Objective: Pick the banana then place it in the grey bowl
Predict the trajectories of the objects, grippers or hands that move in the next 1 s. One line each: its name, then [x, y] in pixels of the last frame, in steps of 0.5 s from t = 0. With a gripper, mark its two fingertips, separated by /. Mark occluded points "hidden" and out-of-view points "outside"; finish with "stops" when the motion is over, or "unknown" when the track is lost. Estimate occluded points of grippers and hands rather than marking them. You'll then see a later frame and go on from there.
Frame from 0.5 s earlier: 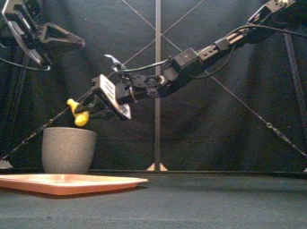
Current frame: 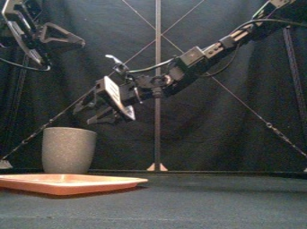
left gripper: [84, 43]/[83, 46] [84, 45]/[83, 48] [84, 49]/[82, 52]
right gripper: [74, 112]/[88, 122] [130, 80]/[138, 92] [161, 58]/[162, 74]

